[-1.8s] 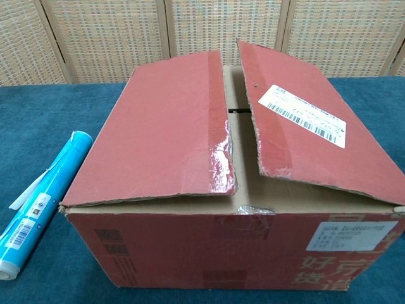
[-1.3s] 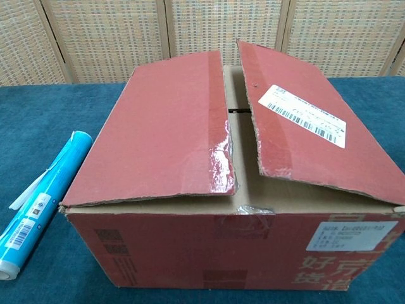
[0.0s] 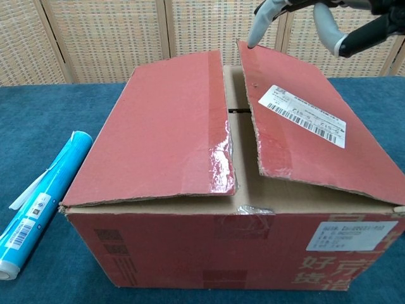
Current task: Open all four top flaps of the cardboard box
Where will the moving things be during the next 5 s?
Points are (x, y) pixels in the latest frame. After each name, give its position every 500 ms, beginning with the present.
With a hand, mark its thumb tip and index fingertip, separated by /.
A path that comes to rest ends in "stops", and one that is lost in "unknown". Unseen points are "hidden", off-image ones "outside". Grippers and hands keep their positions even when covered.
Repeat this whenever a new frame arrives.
red cardboard box: (232, 174) (232, 174) (232, 174) (232, 174) (234, 172) (238, 167) (242, 161) (243, 161) (242, 162) (240, 166) (232, 175)
right robot hand: (320, 6)/(251, 46) (291, 29)/(232, 65) (283, 42)/(232, 80) (284, 43)/(242, 85) (299, 25)/(258, 68) (332, 0)/(283, 34) (363, 0)/(311, 17) (392, 0)/(339, 4) outside outside outside

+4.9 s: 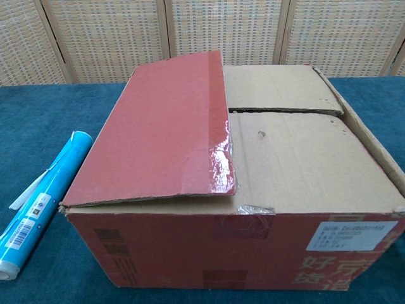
red cardboard box: (232, 175) (232, 175) (232, 175) (232, 175) (232, 175) (232, 175) (232, 175) (232, 174) (231, 173) (230, 172) (221, 166)
left robot hand: outside (8, 100)/(40, 39) (51, 75)/(119, 24) (137, 66)/(191, 48) (230, 72)/(251, 95) (255, 82)/(260, 110) (253, 84)/(242, 113) (247, 68)/(230, 98) (239, 26)/(222, 65) (198, 3)/(182, 39) (130, 0)/(120, 21)

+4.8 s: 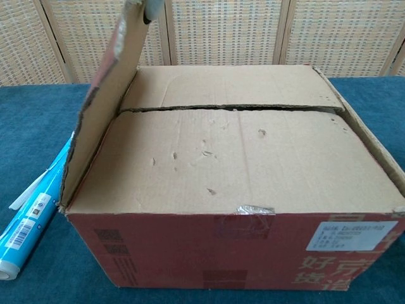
red cardboard box: (227, 170) (212, 161) (220, 175) (221, 176) (221, 176) (221, 176) (221, 176) (221, 176) (221, 176) (222, 168) (222, 158)
left robot hand: (163, 0)/(150, 18) (79, 0)/(75, 25) (25, 0)/(26, 32) (65, 28)/(92, 21) (102, 62)/(145, 25) (132, 97)/(172, 47) (147, 112)/(183, 57) (151, 112)/(185, 59) (153, 105)/(185, 49) (148, 61)/(177, 11) (141, 16)/(169, 0)

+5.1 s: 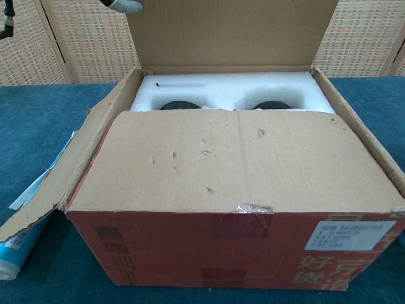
red cardboard box: (221, 156) (221, 157) (221, 175) (221, 175) (221, 175) (221, 175) (221, 175) (222, 175) (222, 167) (220, 147) (214, 141)
left robot hand: (140, 8)/(168, 0) (137, 20)/(163, 0) (140, 26)/(159, 0) (141, 27)/(144, 41) (154, 56)/(156, 77) (168, 85)/(168, 101) (172, 105)/(171, 113) (168, 85)/(170, 102) (159, 22)/(174, 62) (146, 0)/(178, 19) (89, 0)/(155, 16)

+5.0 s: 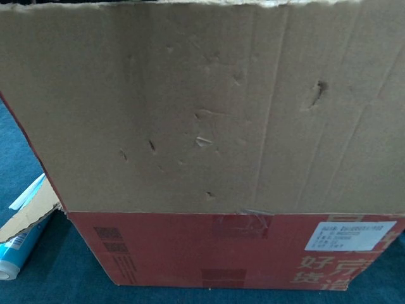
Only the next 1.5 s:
red cardboard box: (214, 141) (213, 147) (220, 181) (221, 187)
left robot hand: (89, 0)/(155, 16) (68, 27)/(120, 41) (46, 32)/(110, 7) (83, 61)/(120, 0)

